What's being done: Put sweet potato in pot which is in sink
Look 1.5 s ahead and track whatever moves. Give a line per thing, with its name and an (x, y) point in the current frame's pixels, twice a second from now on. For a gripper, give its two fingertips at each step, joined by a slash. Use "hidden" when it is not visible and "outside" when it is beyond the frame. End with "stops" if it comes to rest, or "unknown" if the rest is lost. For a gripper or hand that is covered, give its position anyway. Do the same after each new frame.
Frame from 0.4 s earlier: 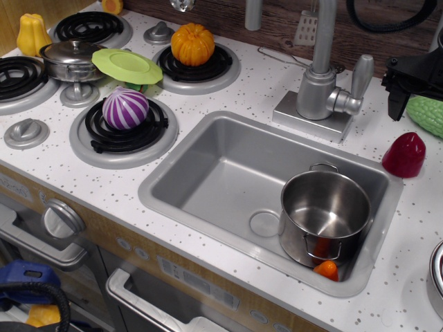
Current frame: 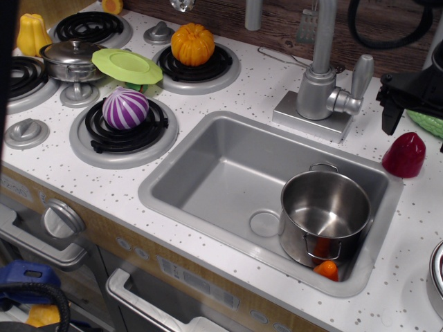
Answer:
dark red toy sweet potato: (404, 156) (404, 156) (405, 155) (388, 146)
black robot gripper: (388, 133)/(442, 152) (379, 142)/(433, 160) (381, 149)/(431, 163) (368, 143)/(413, 157)

